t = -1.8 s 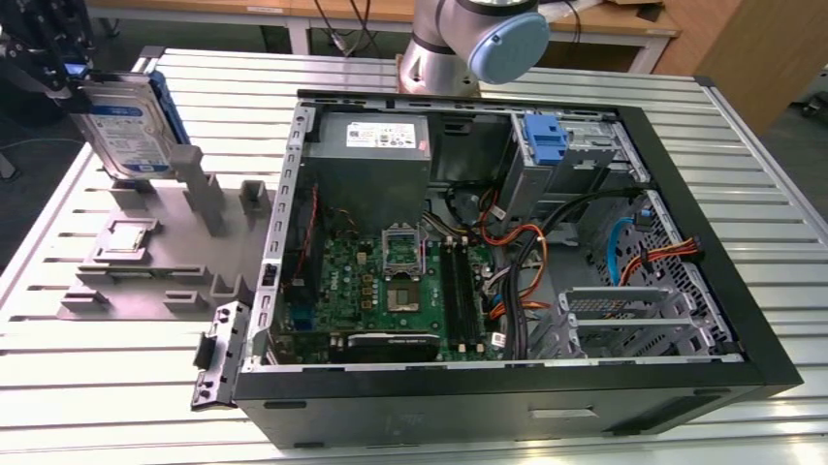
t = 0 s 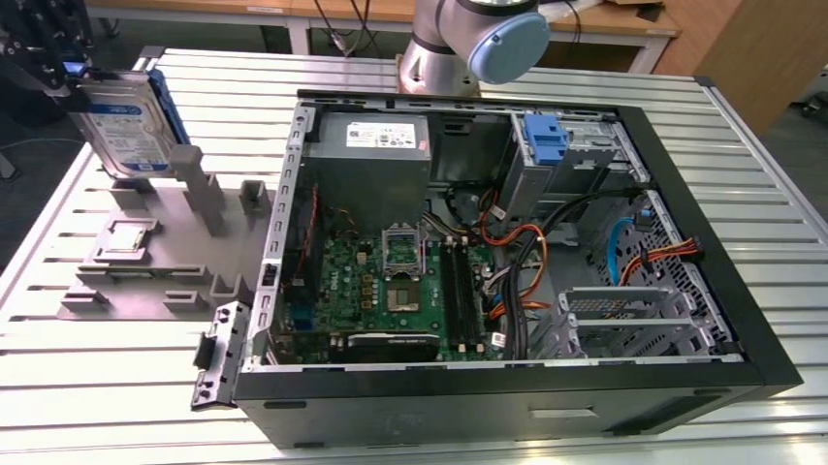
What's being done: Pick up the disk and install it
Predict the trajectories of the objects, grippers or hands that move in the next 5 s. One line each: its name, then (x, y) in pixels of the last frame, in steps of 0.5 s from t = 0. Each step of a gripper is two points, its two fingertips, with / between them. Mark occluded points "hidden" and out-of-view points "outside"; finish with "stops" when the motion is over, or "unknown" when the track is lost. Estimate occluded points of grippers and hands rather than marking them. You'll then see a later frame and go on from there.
hard disk in blue caddy: (131, 124) (131, 123) (130, 122) (129, 120) (128, 119) (128, 118) (127, 116) (126, 114) (125, 112) stops
black robot gripper: (80, 106)/(88, 89) (79, 105)/(87, 88) (79, 104)/(86, 87) (78, 103)/(85, 87) (77, 101)/(84, 85) (76, 100)/(84, 83) (75, 98)/(82, 81) (73, 96)/(81, 79) (71, 94)/(79, 77) stops

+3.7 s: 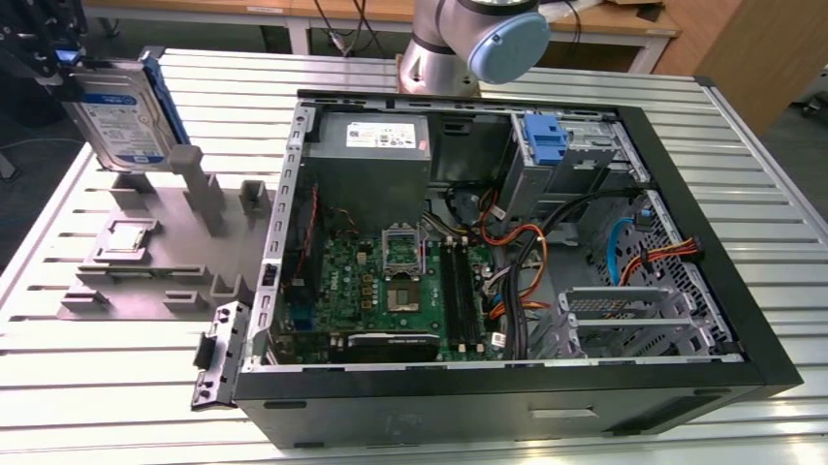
hard disk in blue caddy: (126, 114) (124, 112) (123, 110) (122, 108) (120, 106) (119, 104) (118, 102) (117, 99) (115, 97) stops
black robot gripper: (72, 96)/(80, 79) (71, 93)/(79, 77) (69, 91)/(77, 74) (68, 89)/(75, 72) (66, 87)/(74, 70) (64, 84)/(72, 68) (63, 82)/(71, 65) (61, 80)/(69, 63) (59, 77)/(66, 60) (57, 74)/(65, 57) (55, 70)/(63, 53)

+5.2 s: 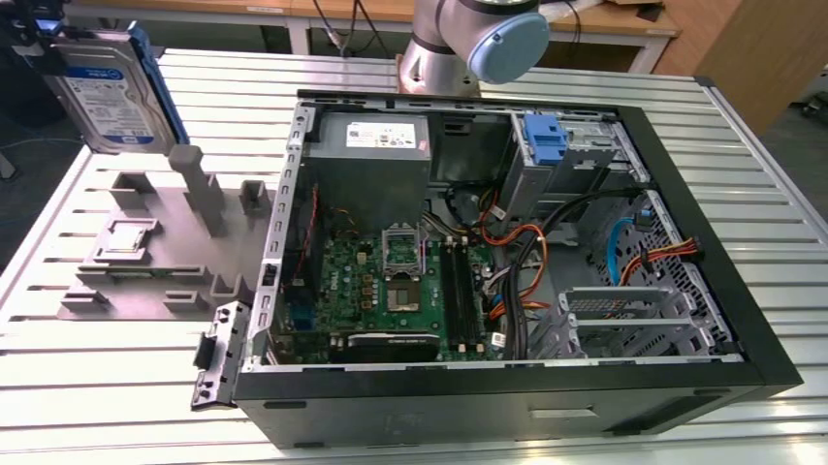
hard disk in blue caddy: (111, 90) (110, 88) (108, 85) (106, 83) (104, 80) (103, 77) (101, 74) (99, 71) (98, 69) (96, 66) (94, 63)
black robot gripper: (54, 68)/(62, 52) (52, 66)/(60, 49) (50, 63)/(59, 47) (47, 60)/(57, 43) (45, 57)/(54, 40) (43, 54)/(52, 37) (41, 50)/(50, 33) (39, 47)/(48, 30) (36, 43)/(45, 27) (34, 40)/(43, 23) (31, 36)/(40, 20)

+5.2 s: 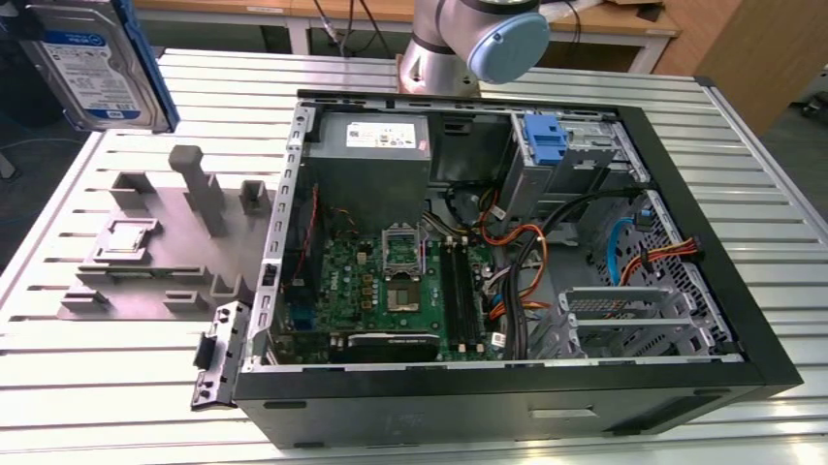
hard disk in blue caddy: (93, 62) (91, 58) (90, 55) (88, 53) (87, 50) (85, 48) (84, 45) stops
black robot gripper: (30, 35)/(39, 18) (28, 31)/(37, 14) (26, 28)/(35, 11) (23, 25)/(32, 8) (21, 21)/(31, 6) (19, 18)/(29, 3) (17, 15)/(27, 1) (15, 12)/(26, 0) stops

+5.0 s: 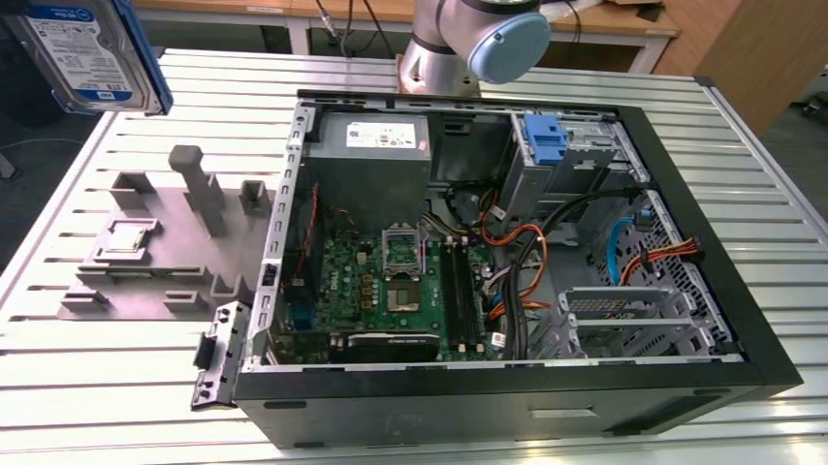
hard disk in blue caddy: (80, 40) (78, 37) (76, 33) (74, 30) (72, 26) (70, 22) (67, 19) (66, 17) (64, 19) stops

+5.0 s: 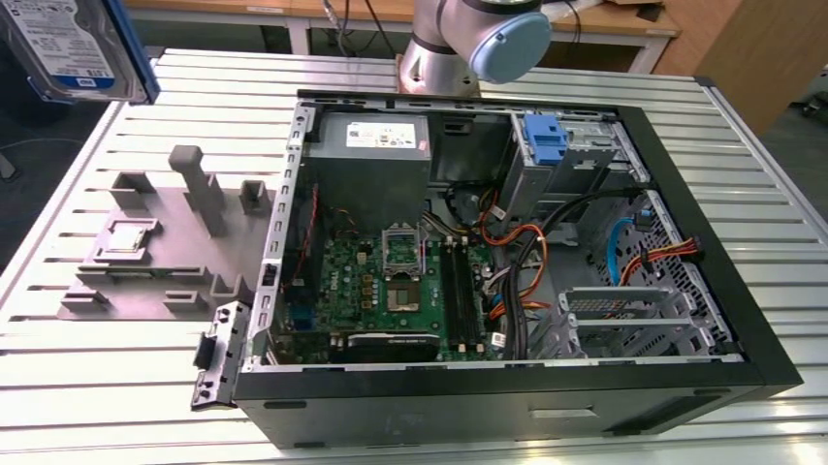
hard disk in blue caddy: (60, 23) (58, 26) (57, 28) (57, 30) (60, 31) (68, 31) (76, 32) (77, 29) (76, 24) (72, 17) (70, 13)

